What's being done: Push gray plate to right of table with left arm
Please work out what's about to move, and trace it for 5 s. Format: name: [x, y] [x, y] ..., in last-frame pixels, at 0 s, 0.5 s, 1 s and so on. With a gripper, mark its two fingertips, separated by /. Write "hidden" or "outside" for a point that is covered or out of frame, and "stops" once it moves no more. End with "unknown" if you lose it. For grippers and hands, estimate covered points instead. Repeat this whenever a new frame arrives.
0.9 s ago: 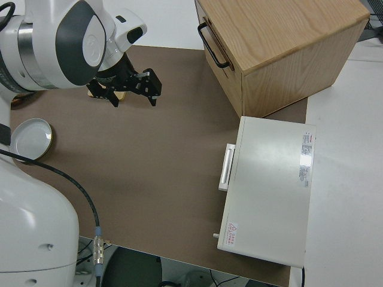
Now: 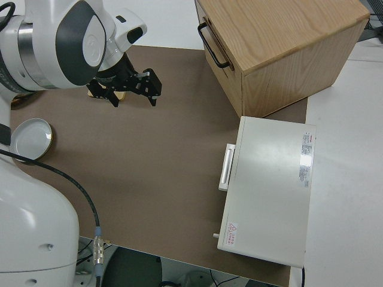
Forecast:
gray round plate: [31, 140] [31, 140] [31, 140] [31, 140] [31, 140] [31, 140] [31, 140] [31, 140] [31, 141] [32, 141] [46, 140]
left gripper: outside outside outside outside outside [22, 145]/[8, 153] [20, 144]/[10, 150] [17, 144]/[13, 148] [17, 144]/[14, 146] [17, 144]/[15, 146] [31, 145]/[29, 148]

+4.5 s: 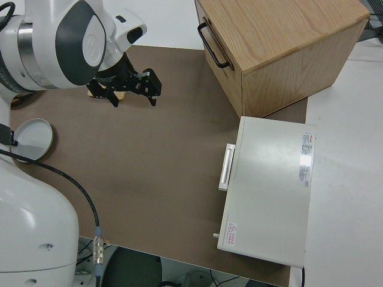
gray round plate: [32, 141] [47, 140] [62, 140] [77, 141] [92, 145] [106, 149] [111, 150] stops
left gripper: [17, 144]/[15, 146] [32, 145]/[30, 148] [46, 147]/[44, 149] [61, 150]/[59, 152] [76, 156]/[74, 158] [90, 160]/[86, 163] [98, 160]/[86, 167] [88, 152]/[70, 160] [66, 140]/[43, 147] [45, 127]/[18, 134] [28, 115]/[1, 122]

